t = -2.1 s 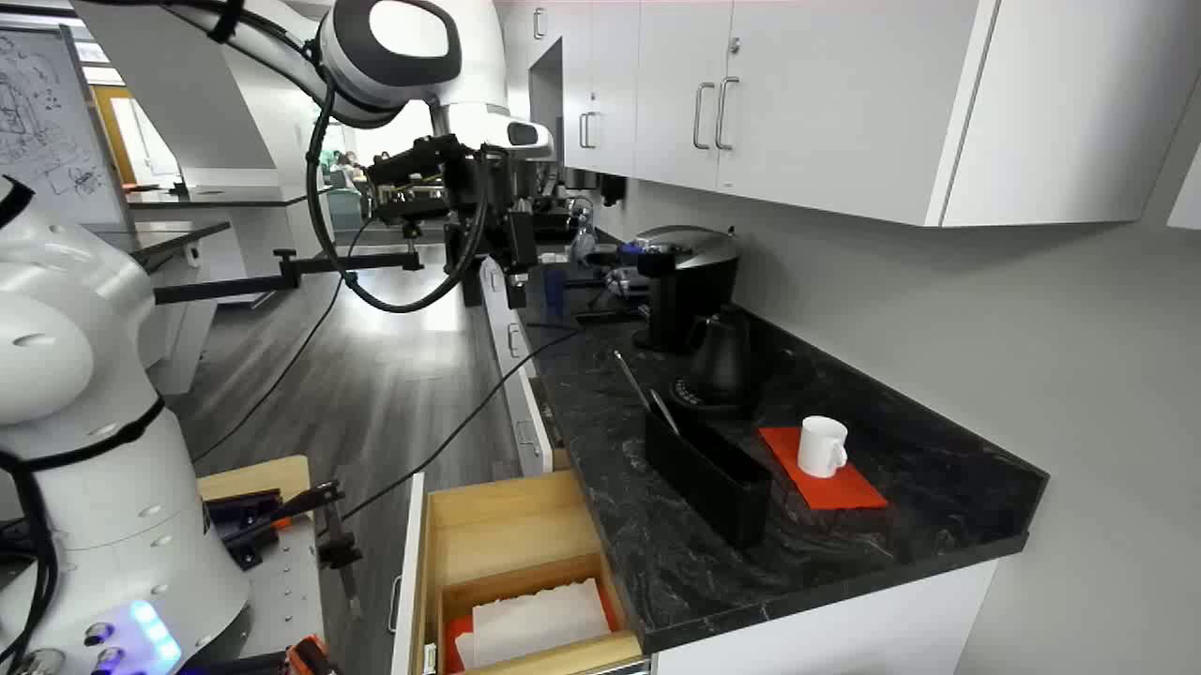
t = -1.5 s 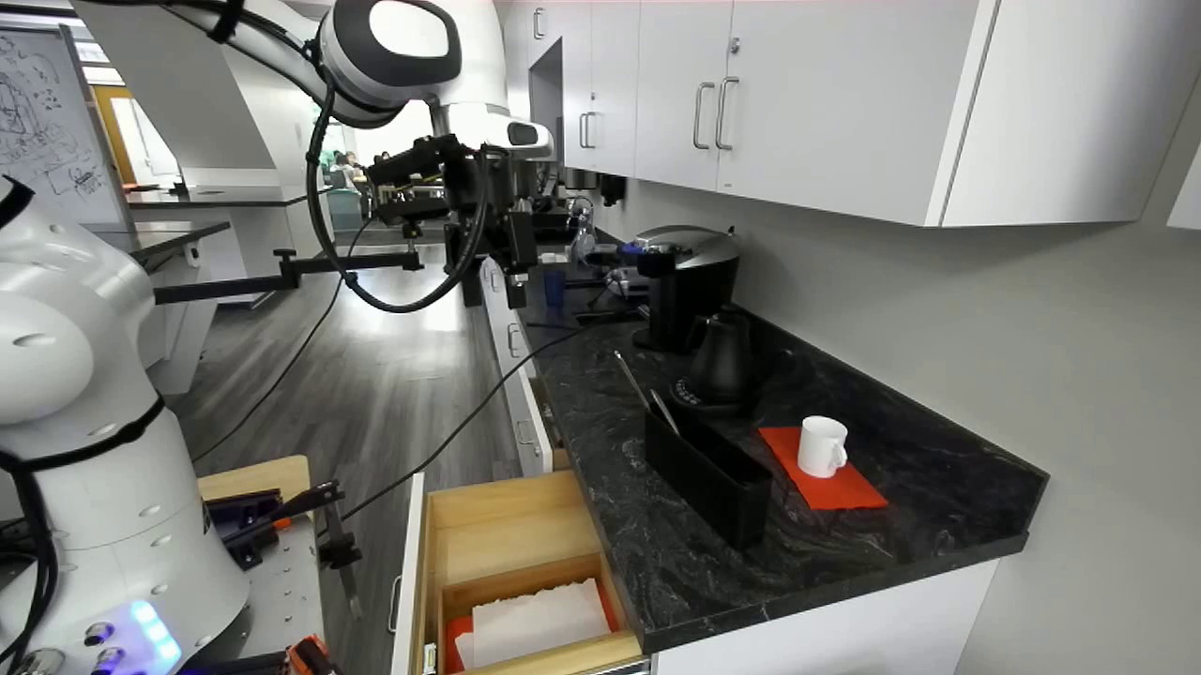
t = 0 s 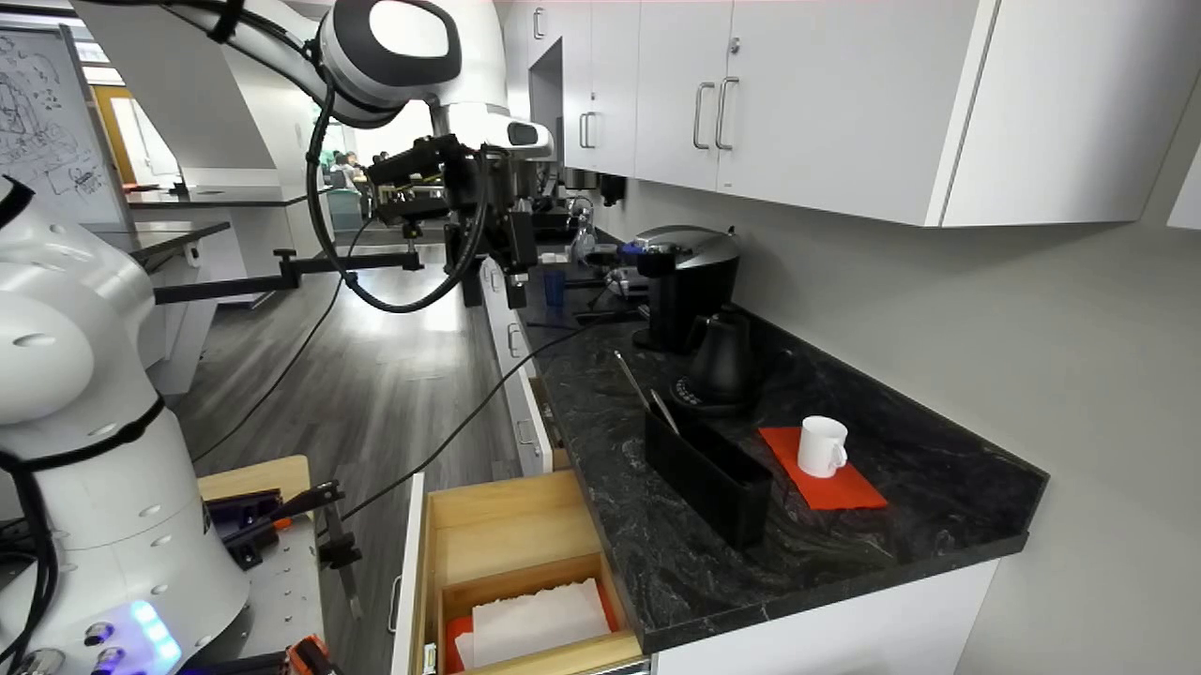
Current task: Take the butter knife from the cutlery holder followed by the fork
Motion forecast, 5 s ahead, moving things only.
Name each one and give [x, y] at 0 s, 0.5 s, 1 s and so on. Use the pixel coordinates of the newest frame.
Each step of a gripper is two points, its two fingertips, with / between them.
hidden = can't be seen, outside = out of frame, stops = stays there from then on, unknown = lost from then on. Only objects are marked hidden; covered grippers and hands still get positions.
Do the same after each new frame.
gripper: [519, 306]/[478, 305] [532, 310]/[490, 310] [570, 328]/[525, 329] [593, 323]/[544, 327] [595, 321]/[543, 330] [637, 327]/[587, 339] [653, 347]/[604, 358] [661, 361]/[611, 372] [662, 364]/[628, 372] [653, 370]/[644, 372] [653, 367]/[647, 368]

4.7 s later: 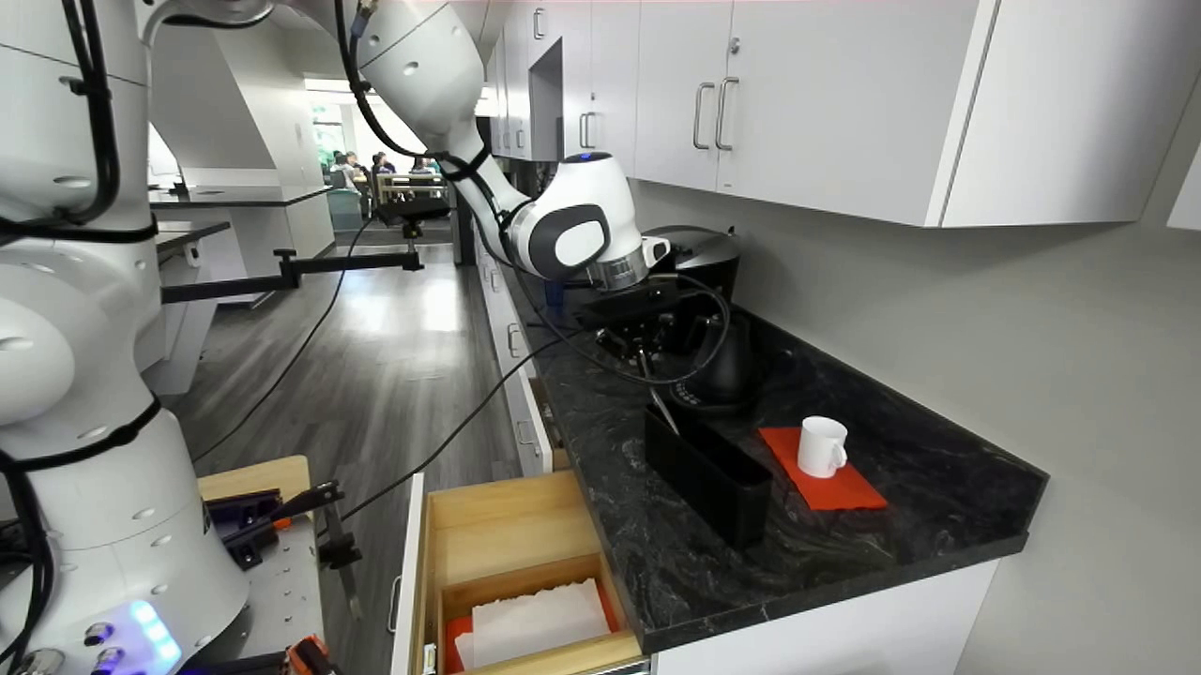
silver butter knife: [666, 418] [669, 385] [670, 333] [655, 307] [624, 327] [592, 373] [560, 419] [535, 460] [531, 475] stops
gripper: [652, 370]/[645, 372] [659, 349]/[653, 351] [668, 290]/[661, 292] [659, 263]/[652, 265] [612, 284]/[606, 286] [570, 330]/[564, 331] [550, 379]/[545, 378] [553, 414]/[548, 412] [541, 434]/[537, 431] stops

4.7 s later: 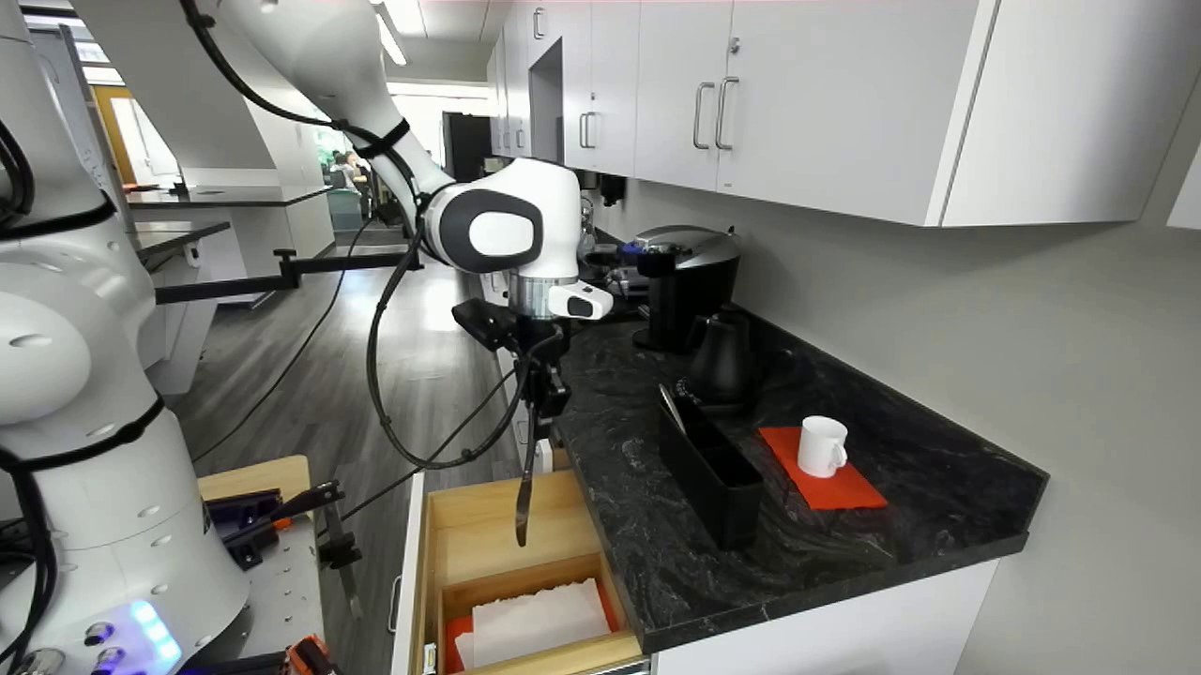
silver butter knife: [527, 474] [531, 476] [534, 477] [535, 482] [513, 535] [490, 562] [475, 570] [484, 578] [526, 606] [532, 626] [533, 630]
gripper: [543, 437]/[539, 434] [547, 436]/[544, 433] [553, 436]/[550, 433] [550, 442]/[547, 439] [534, 500]/[533, 495] [509, 531]/[508, 526] [502, 538]/[501, 532] [502, 538]/[502, 532] [504, 545]/[502, 525] [507, 551]/[502, 510] [511, 553]/[506, 509]

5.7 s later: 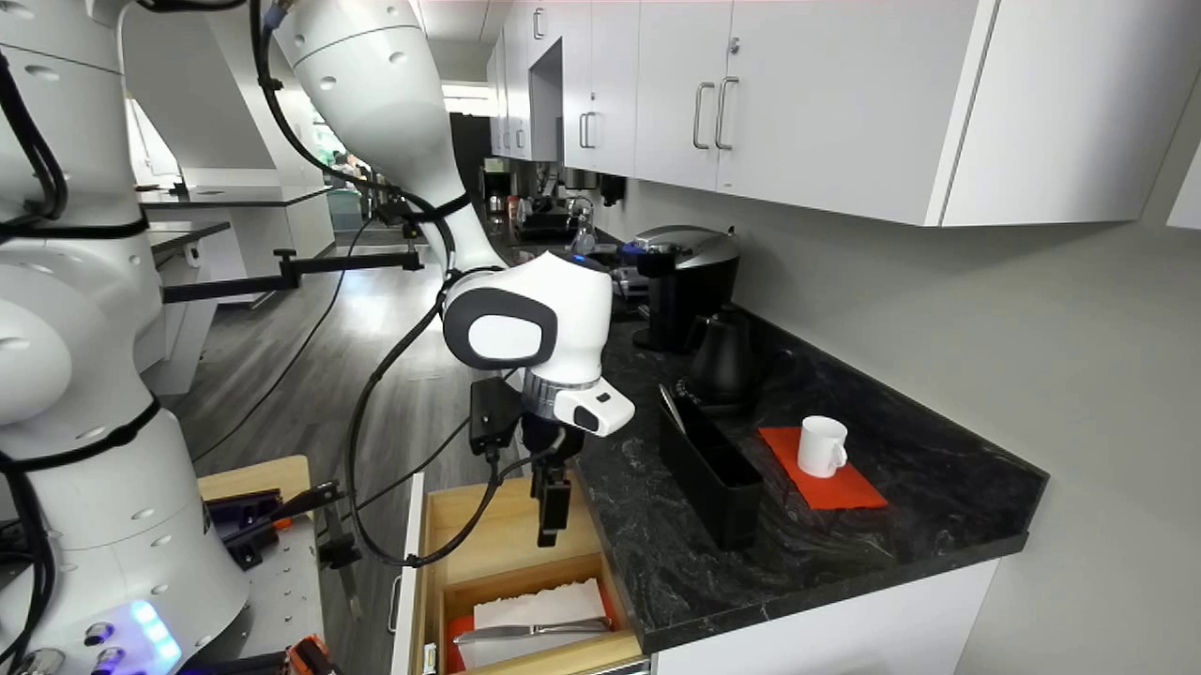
gripper: [547, 543]/[539, 499] [594, 515]/[580, 474] [602, 481]/[573, 451] [629, 449]/[587, 433] [651, 418]/[605, 411] [660, 419]/[613, 412] [665, 405]/[617, 404] [642, 394]/[595, 399] [671, 390]/[624, 401] [684, 368]/[639, 384] [728, 352]/[684, 372]

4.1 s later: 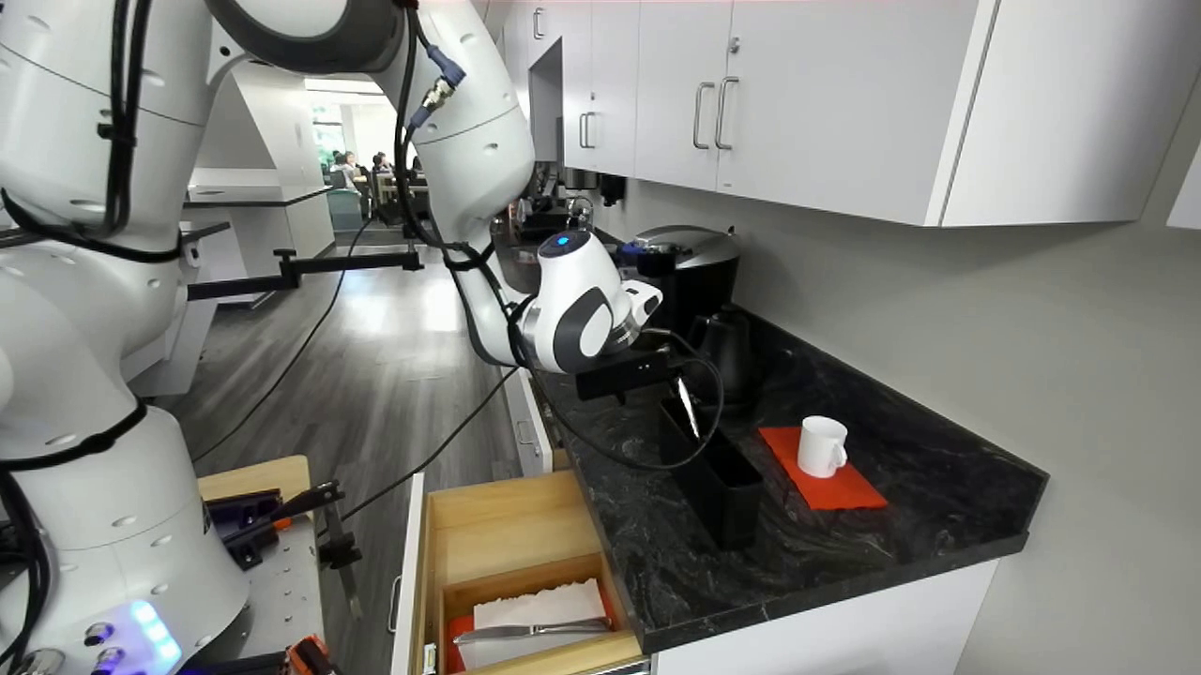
gripper: [672, 388]/[625, 400] [687, 365]/[642, 381] [732, 355]/[687, 374] [729, 387]/[680, 400] [724, 388]/[675, 398] [733, 372]/[685, 382] [724, 359]/[675, 364] [703, 378]/[656, 376] [693, 393]/[646, 390] [687, 400]/[650, 397] [670, 398]/[657, 396]

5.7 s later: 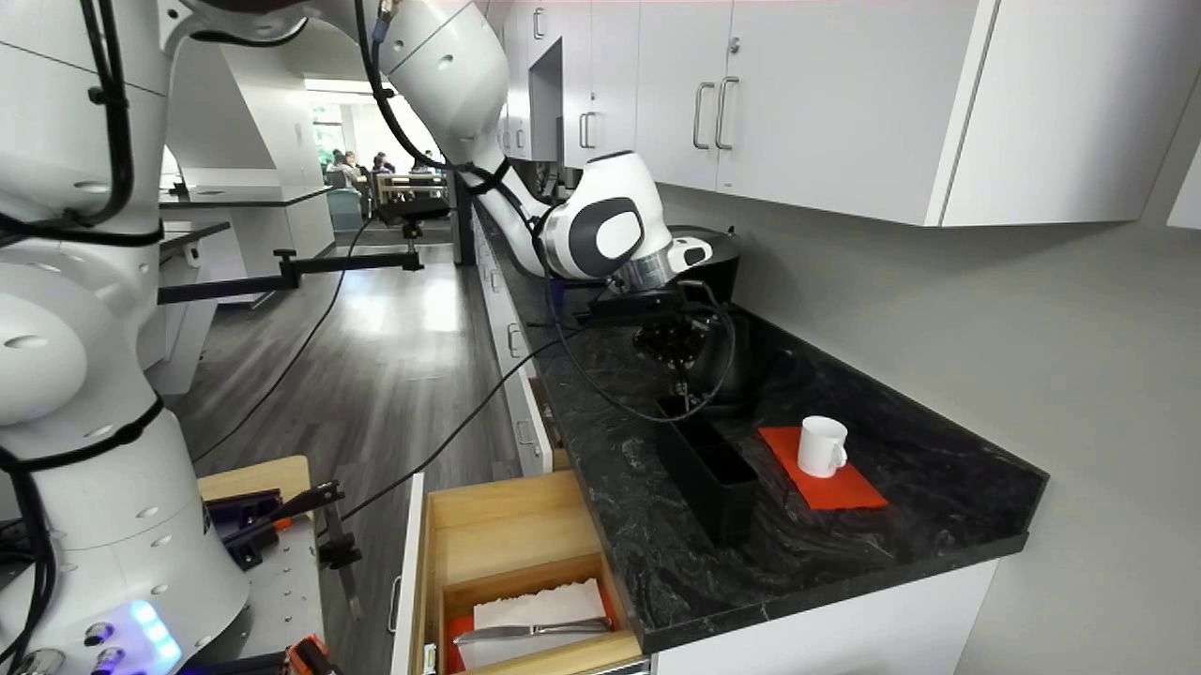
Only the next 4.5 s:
silver fork: [691, 424] [744, 394] [746, 375] [724, 365] [694, 381] [667, 392] [640, 403] [564, 399] [521, 421] [503, 458]
black cutlery holder: [706, 467] [751, 482] stops
gripper: [690, 379]/[687, 379] [737, 343]/[736, 343] [739, 313]/[737, 314] [718, 303]/[716, 303] [691, 324]/[690, 324] [671, 348]/[669, 348] [642, 346]/[640, 346] [568, 343]/[567, 343] [527, 369]/[526, 369] [515, 403]/[515, 403]

